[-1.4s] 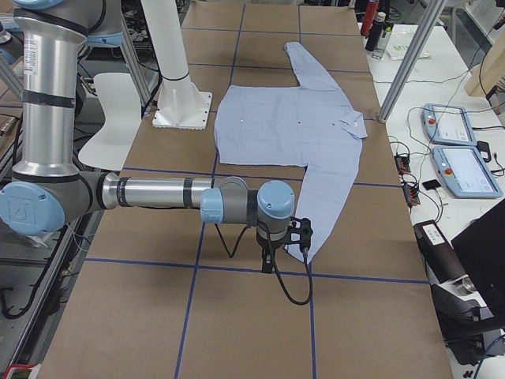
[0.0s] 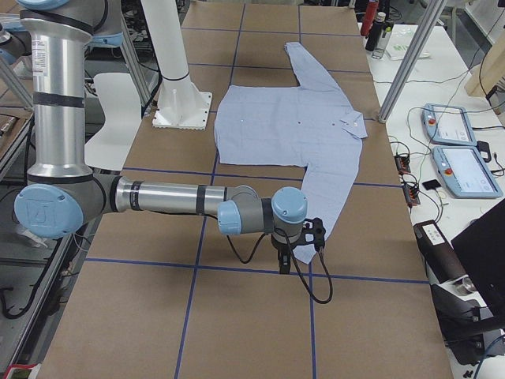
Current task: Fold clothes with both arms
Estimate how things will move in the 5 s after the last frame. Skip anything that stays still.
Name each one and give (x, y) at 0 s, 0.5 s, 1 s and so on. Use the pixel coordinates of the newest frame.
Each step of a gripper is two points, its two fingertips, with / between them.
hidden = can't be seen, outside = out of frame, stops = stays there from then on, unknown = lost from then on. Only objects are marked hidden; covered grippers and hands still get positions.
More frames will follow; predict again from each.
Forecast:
robot's right gripper: (282, 241)/(283, 268) (286, 248)/(287, 275) (292, 237)/(293, 261) (294, 236)/(293, 259) (292, 240)/(292, 263) (291, 241)/(290, 260) (291, 241)/(291, 255) (291, 243)/(291, 252) (290, 246)/(290, 251) stops

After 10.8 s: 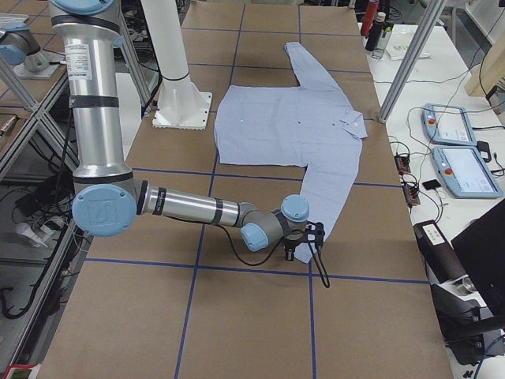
light blue long-sleeved shirt: (297, 137) (297, 137) (297, 136) (296, 133) (296, 130) (294, 126) (291, 122) stops
robot's right gripper: (290, 246)/(289, 257) (289, 247)/(288, 256) (290, 249)/(290, 250) (299, 228)/(299, 228) (315, 168)/(315, 169) (321, 109)/(322, 110) (322, 82)/(322, 82) (317, 80)/(317, 80) (310, 89)/(310, 89) (302, 87)/(306, 91) (298, 80)/(306, 89)

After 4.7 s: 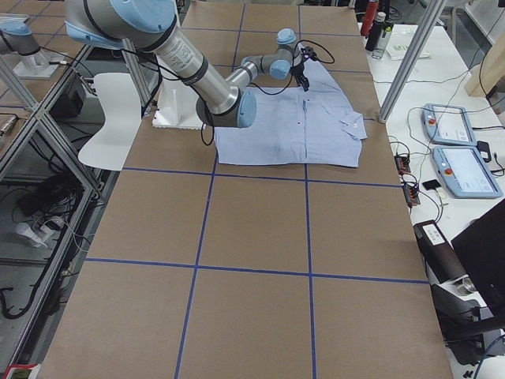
robot's left gripper: outside outside outside/(294, 4) (289, 13)/(292, 20) (286, 31)/(290, 37) (287, 39)/(291, 44) (289, 42)/(292, 46) stops
robot's right gripper: (299, 83)/(306, 91) (298, 79)/(305, 89) (297, 97)/(303, 109) (296, 111)/(303, 124) (294, 124)/(303, 138) stops

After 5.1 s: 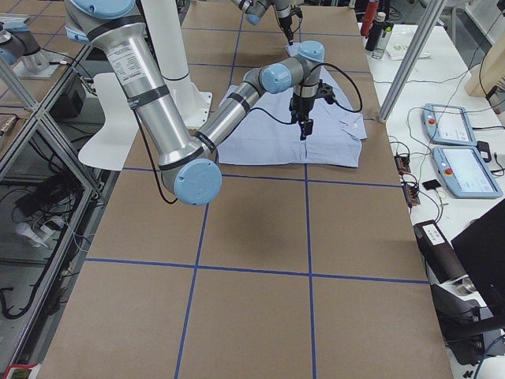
robot's left gripper: (290, 44)/(291, 45) (291, 43)/(291, 43) (300, 39)/(300, 39) (305, 44)/(305, 44) (311, 57)/(311, 57) (311, 74)/(311, 74) (296, 98)/(296, 98) (290, 115)/(290, 115) (291, 119)/(291, 119) (294, 123)/(294, 123) (284, 127)/(281, 130)
robot's right gripper: (294, 125)/(302, 140) (293, 125)/(302, 140) (291, 136)/(299, 152) (289, 150)/(296, 167) (287, 163)/(294, 180) stops

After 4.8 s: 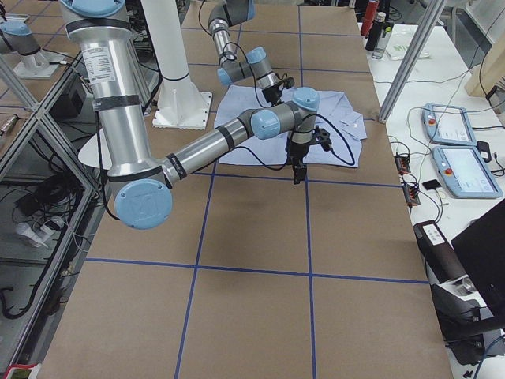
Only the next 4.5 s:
robot's left gripper: (288, 126)/(287, 127) (280, 125)/(273, 131) (287, 120)/(280, 127) (294, 90)/(290, 97) (285, 66)/(280, 73) (276, 58)/(272, 66) stops
robot's right gripper: (289, 166)/(296, 183) (290, 164)/(297, 181) (293, 155)/(299, 173) (291, 146)/(295, 165) (273, 145)/(274, 163) (250, 142)/(249, 159) (234, 145)/(231, 160) (228, 147)/(225, 161) (227, 153)/(223, 167) (224, 157)/(221, 166)

